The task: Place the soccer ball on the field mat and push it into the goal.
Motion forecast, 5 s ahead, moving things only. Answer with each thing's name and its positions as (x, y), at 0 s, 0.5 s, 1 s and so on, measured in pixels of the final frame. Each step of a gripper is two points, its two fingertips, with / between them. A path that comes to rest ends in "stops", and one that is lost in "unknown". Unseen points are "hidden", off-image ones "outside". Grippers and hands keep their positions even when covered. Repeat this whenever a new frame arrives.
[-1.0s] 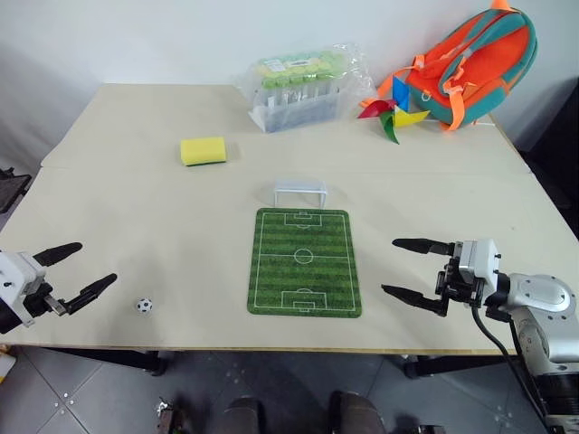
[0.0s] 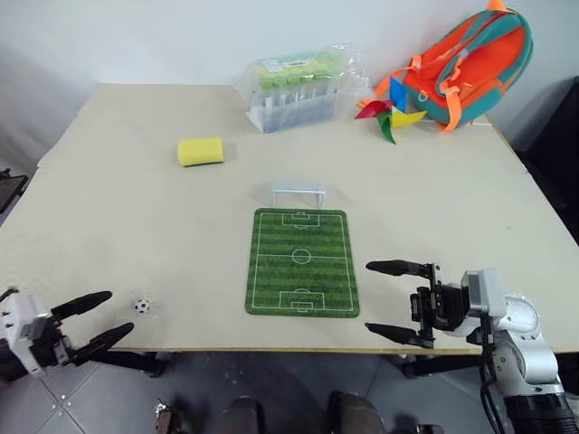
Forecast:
small black and white soccer ball: (144, 306) (141, 307) (201, 273) (285, 287) (300, 295) (299, 290) (304, 309) (301, 310) (305, 309) (306, 308) (292, 232)
left gripper: (111, 294)/(134, 325) (148, 296)/(161, 316) (211, 264)/(215, 279) (294, 281)/(295, 296) (310, 289)/(312, 306) (311, 282)/(313, 315) (307, 279)/(307, 313) (248, 307)/(249, 336) (286, 332)/(286, 343) (312, 317)/(314, 323) (303, 233)/(305, 239)
right gripper: (365, 266)/(365, 325) (369, 272)/(367, 330) (406, 264)/(398, 320) (430, 278)/(419, 333) (434, 287)/(421, 341) (426, 281)/(412, 334) (415, 275)/(402, 327) (405, 275)/(394, 327) (405, 270)/(394, 323) (415, 280)/(403, 333) (438, 259)/(410, 300)

